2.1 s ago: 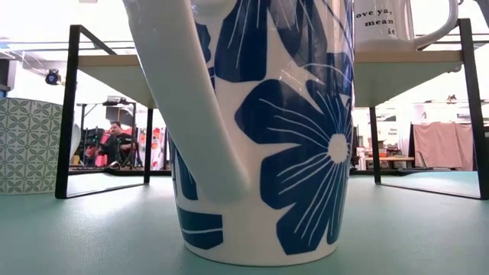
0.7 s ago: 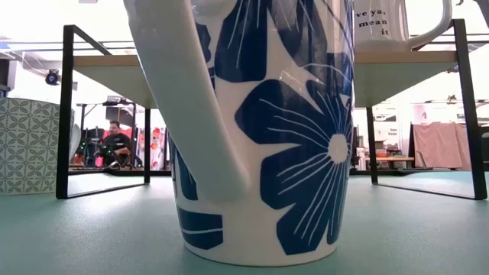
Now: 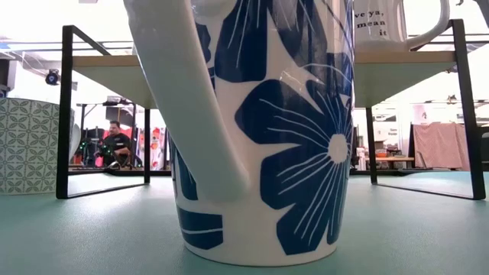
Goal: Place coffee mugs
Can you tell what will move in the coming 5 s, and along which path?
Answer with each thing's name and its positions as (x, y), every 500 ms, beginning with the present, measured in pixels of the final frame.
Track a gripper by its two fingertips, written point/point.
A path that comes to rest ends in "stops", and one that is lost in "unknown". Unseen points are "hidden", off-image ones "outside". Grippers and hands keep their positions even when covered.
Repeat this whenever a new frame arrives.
green patterned mug: (28, 146) (28, 146) (28, 146) (28, 146) (27, 145) (26, 144) (24, 139) (22, 125) (20, 110) (38, 46) (73, 0)
plain white mug: (174, 55) (163, 55) stops
left gripper: outside outside outside outside (0, 106)/(17, 86) (0, 115)/(25, 92) (0, 109)/(27, 87) (1, 96)/(22, 79) (1, 83)/(16, 72) outside outside
right gripper: outside outside outside outside outside outside (368, 45)/(402, 50) (371, 63)/(403, 70) (374, 81)/(405, 91) stops

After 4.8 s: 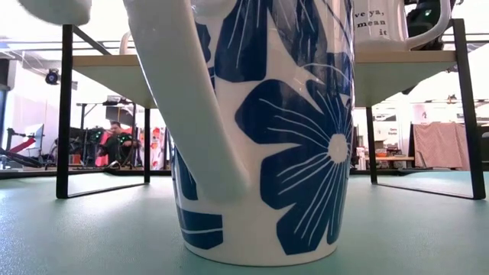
green patterned mug: (52, 0) (104, 1) (127, 8) (128, 14) (128, 14) (129, 13) (128, 18) (127, 22) stops

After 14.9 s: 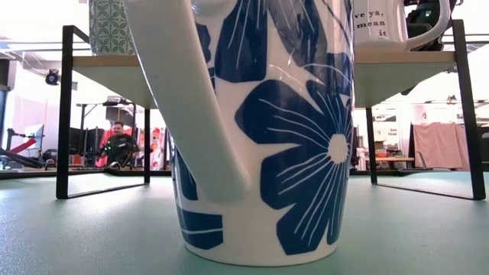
blue floral mug: (251, 115) (249, 114) (248, 114) (251, 109) (258, 82) (254, 0) (228, 6) (216, 8) (212, 10) (210, 14) (208, 16)

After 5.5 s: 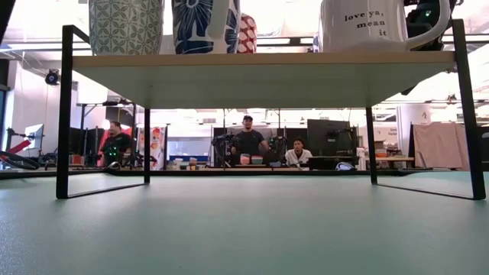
dark blue patterned mug: (336, 53) (336, 53) (336, 53) (336, 53) (336, 53) (331, 53) (326, 52) stops
right gripper: (374, 82)/(403, 93) (374, 82)/(403, 93) (374, 82)/(403, 93) (374, 82)/(403, 93) (359, 57)/(386, 65) (382, 54)/(415, 67) (404, 50)/(445, 70) (429, 24)/(480, 44) outside outside outside

